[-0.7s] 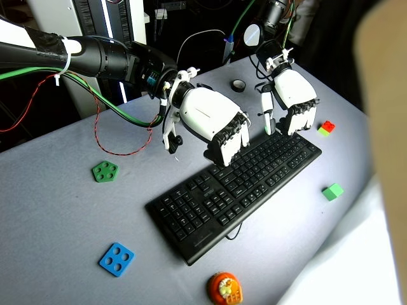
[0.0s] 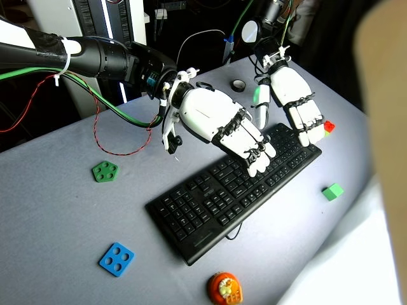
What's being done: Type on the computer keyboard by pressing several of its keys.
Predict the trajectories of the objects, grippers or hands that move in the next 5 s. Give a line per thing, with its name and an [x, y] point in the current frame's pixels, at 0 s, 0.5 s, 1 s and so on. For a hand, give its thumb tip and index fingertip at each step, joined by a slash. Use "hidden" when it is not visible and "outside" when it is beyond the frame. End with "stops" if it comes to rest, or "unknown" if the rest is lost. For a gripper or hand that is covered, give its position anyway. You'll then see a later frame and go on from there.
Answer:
left white five-fingered robot hand: [251, 127]/[273, 155] [244, 134]/[262, 164] [242, 138]/[254, 167] [244, 138]/[252, 167] [246, 137]/[249, 166] [249, 135]/[250, 165] [252, 135]/[256, 167] [253, 134]/[260, 170] [246, 130]/[257, 166] [236, 126]/[251, 159] [233, 123]/[247, 158]
right white five-fingered robot hand: [260, 128]/[305, 145] [245, 127]/[283, 149] [242, 128]/[273, 151] [244, 129]/[272, 151] [246, 129]/[272, 151] [248, 127]/[273, 150] [249, 127]/[275, 151] [253, 128]/[282, 150] [257, 134]/[290, 151] [260, 140]/[292, 157] [261, 141]/[296, 157]

